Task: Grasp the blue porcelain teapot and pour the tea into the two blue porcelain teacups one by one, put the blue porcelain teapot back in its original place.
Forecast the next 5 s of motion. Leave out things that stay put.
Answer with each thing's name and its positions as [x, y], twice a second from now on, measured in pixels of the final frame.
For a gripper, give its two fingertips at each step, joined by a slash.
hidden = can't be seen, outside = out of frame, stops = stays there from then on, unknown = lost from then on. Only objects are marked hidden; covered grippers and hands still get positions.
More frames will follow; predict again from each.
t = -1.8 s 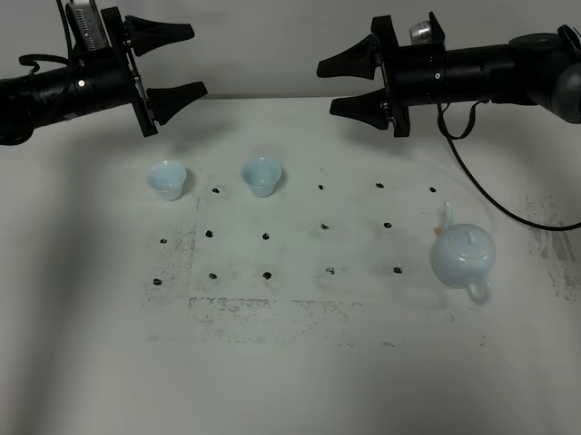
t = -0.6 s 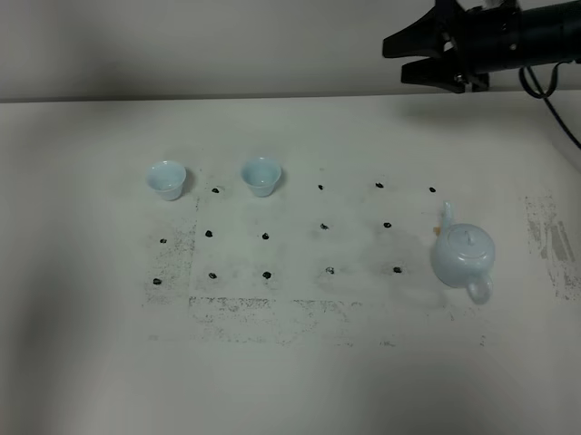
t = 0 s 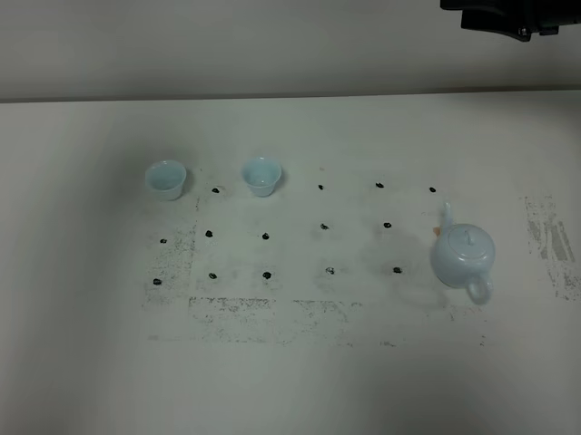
right gripper: [441, 2]/[461, 20] outside outside outside [461, 0]/[484, 4] outside outside outside [579, 243]/[548, 255] [571, 266]/[533, 280] [562, 290]/[517, 304]

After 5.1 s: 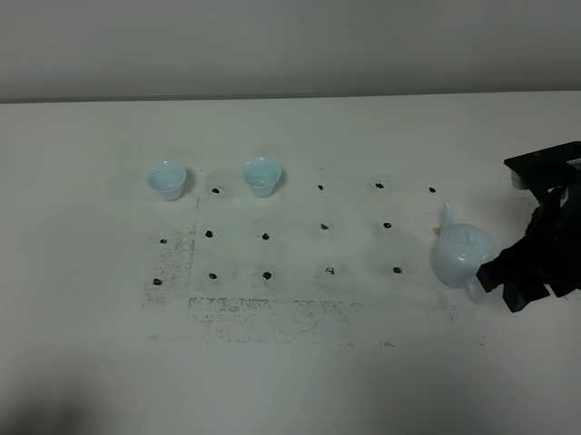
right gripper: [561, 294]/[515, 308] [539, 287]/[495, 301] [524, 283]/[482, 296] [519, 278]/[479, 292] [517, 278]/[477, 293] [514, 280]/[475, 294] [511, 280]/[472, 293] [510, 281]/[470, 294] stops

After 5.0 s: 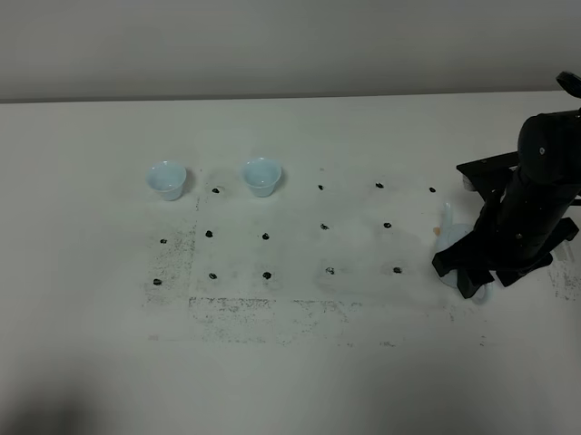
blue porcelain teapot: [464, 256] [464, 256] [464, 256] [464, 256] [464, 256] [463, 253] [461, 250] [460, 249] [463, 244] [461, 208] [437, 140]
right gripper: [507, 285]/[467, 295] [504, 285]/[464, 295] [502, 285]/[463, 295] [501, 283]/[462, 293] [500, 282]/[461, 292] [498, 283]/[465, 291] [488, 284]/[473, 290] [485, 284]/[475, 288] [487, 274]/[478, 278] [486, 239]/[478, 243] [469, 170]/[461, 174]

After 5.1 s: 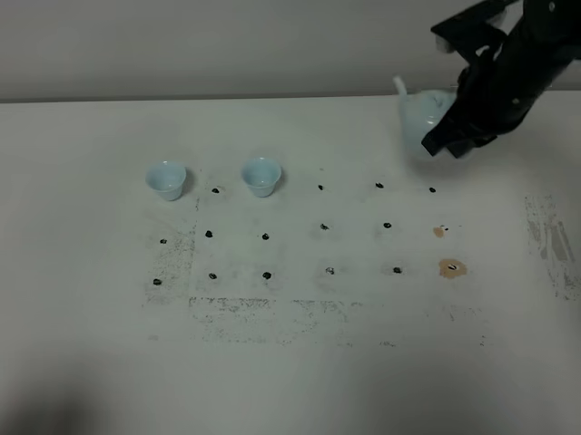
blue porcelain teapot: [429, 122] [362, 79] [323, 77] [285, 84] [251, 72] [238, 92] [225, 101] [215, 108] [209, 117] [205, 124] [203, 127]
right gripper: [463, 151]/[456, 155] [396, 95]/[390, 99] [353, 86]/[349, 92] [316, 88]/[314, 95] [280, 73]/[280, 80] [268, 91]/[268, 99] [253, 97]/[255, 104] [243, 100]/[245, 107] [234, 105]/[237, 112] [228, 110]/[232, 116] [225, 111]/[229, 117]

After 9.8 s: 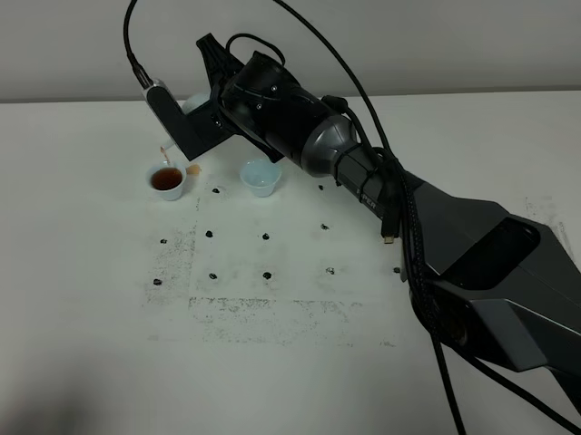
blue porcelain teapot: [200, 119] [171, 99] [191, 77] [193, 103] [195, 130] [196, 134] [198, 135] [210, 63] [249, 36] [287, 10] [294, 4]
right gripper: [221, 103]/[225, 110] [201, 98]/[200, 105] [222, 89]/[217, 95] [223, 116]/[218, 122] [224, 143]/[220, 149] [225, 148]/[221, 153] [227, 149]/[222, 154] [243, 74]/[238, 80] [282, 47]/[278, 53] [321, 20]/[317, 26] [329, 15]/[324, 20]

